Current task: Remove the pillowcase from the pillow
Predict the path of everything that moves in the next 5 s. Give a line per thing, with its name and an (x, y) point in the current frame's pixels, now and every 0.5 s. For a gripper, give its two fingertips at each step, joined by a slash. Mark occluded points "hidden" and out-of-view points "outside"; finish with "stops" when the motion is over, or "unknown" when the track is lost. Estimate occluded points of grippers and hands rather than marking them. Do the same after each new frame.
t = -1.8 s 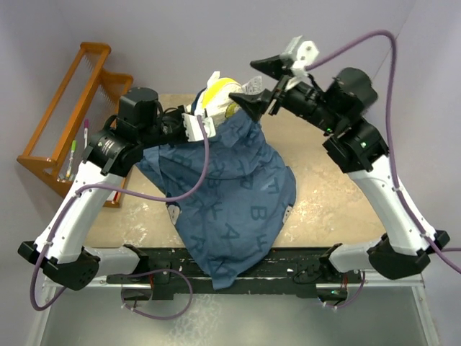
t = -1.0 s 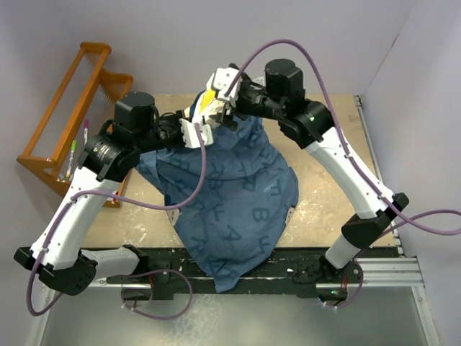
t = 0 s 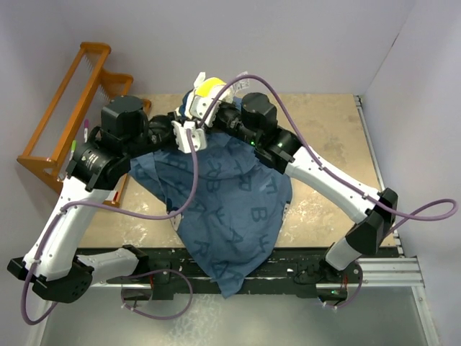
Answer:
cream pillow with yellow edge: (218, 162) (218, 130) (220, 135) (220, 139) (221, 142) (220, 145) (217, 148) (218, 151) (223, 148) (244, 148) (256, 137)
blue lettered pillowcase: (220, 193) (214, 155) (215, 159) (216, 161) (217, 163) (216, 166) (213, 172) (213, 176) (215, 172) (229, 172) (247, 184)
robot's left gripper: (192, 122)/(192, 122) (161, 73)/(182, 98) (187, 86)/(200, 107) (188, 86)/(197, 101) (190, 91)/(195, 99) (192, 88)/(205, 109) (184, 97)/(195, 114) (165, 90)/(170, 96) (153, 63)/(157, 66) (159, 96)/(168, 103) (162, 122)/(177, 152)
robot's right gripper: (200, 102)/(200, 102) (228, 68)/(228, 68) (231, 78)/(231, 78) (232, 88)/(232, 88) (229, 94)/(229, 94) (227, 100)/(227, 100) (224, 104)/(224, 104) (229, 102)/(229, 102) (243, 106)/(243, 106) (287, 93)/(287, 93) (293, 82)/(293, 82)

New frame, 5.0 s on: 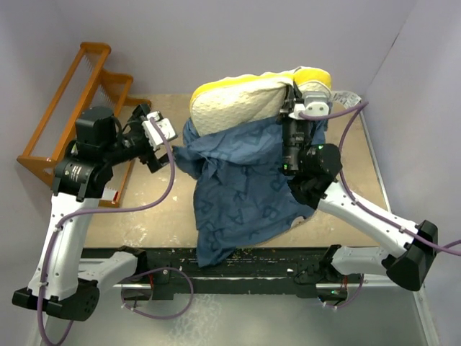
cream pillow with yellow edge: (256, 136) (254, 105) (201, 126) (191, 142) (196, 145) (196, 145) (195, 142) (192, 132) (198, 129) (205, 135) (212, 149)
blue lettered pillowcase: (249, 185) (254, 140) (207, 163) (193, 183) (201, 177) (202, 177) (201, 178) (196, 192) (199, 196) (204, 197) (207, 207)
robot's left gripper: (162, 121)/(177, 151) (176, 66)/(196, 93) (195, 77)/(209, 114) (191, 89)/(200, 116) (198, 99)/(198, 99) (198, 100)/(198, 100) (196, 97)/(196, 97) (190, 86)/(190, 86) (195, 17)/(195, 17) (205, 79)/(205, 79) (224, 117)/(224, 117)
robot's right gripper: (293, 80)/(293, 80) (263, 47)/(263, 47) (209, 77)/(209, 77) (200, 96)/(200, 96) (251, 97)/(271, 90) (247, 116)/(258, 114) (246, 115)/(247, 115) (260, 147)/(260, 147) (276, 146)/(276, 146) (264, 106)/(289, 96) (254, 93)/(275, 56)

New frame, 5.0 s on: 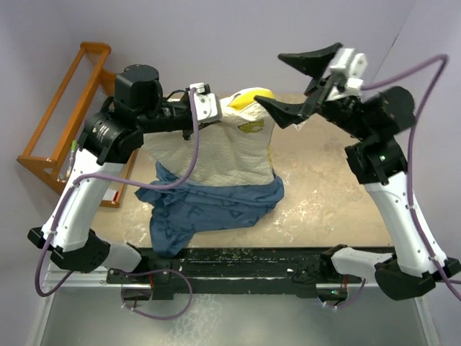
cream pillow with yellow edge: (212, 149) (211, 151) (215, 137) (220, 128) (224, 126) (245, 106) (277, 89) (296, 82) (325, 74) (353, 61) (271, 77)
blue lettered pillowcase: (207, 207) (206, 207) (207, 203) (226, 193) (228, 192) (227, 179) (226, 177) (230, 169) (262, 170) (349, 175) (354, 178)
robot's left gripper: (224, 117)/(224, 117) (220, 124)/(220, 124) (195, 98)/(207, 135) (162, 154)/(174, 181) (175, 164)/(178, 173) (168, 169)/(168, 169) (160, 168)/(160, 168) (154, 168)/(154, 168) (142, 160)/(152, 177) (158, 138)/(171, 160) (152, 121)/(169, 144)
robot's right gripper: (255, 92)/(276, 55) (238, 122)/(248, 91) (248, 89)/(248, 89) (256, 77)/(257, 76) (262, 73)/(262, 73) (302, 44)/(303, 44) (368, 39)/(368, 39) (400, 40)/(401, 40) (414, 22)/(415, 23) (356, 10)/(357, 10) (333, 14)/(334, 14)

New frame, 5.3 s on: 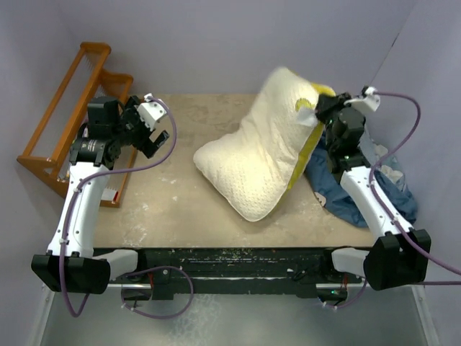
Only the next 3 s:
cream pillow with yellow edge: (266, 150) (270, 160) (277, 161) stops
robot's left gripper: (146, 119)/(164, 141) (136, 112)/(158, 131) (139, 139)/(162, 149) (146, 173)/(168, 182) (146, 178)/(168, 187) (144, 182)/(167, 191) (142, 186)/(165, 192)
robot's right gripper: (324, 94)/(326, 96) (337, 116)/(359, 133) (373, 146)/(392, 169) (367, 179)/(386, 202) (339, 175)/(365, 186) (327, 180)/(354, 186) (322, 179)/(349, 183)

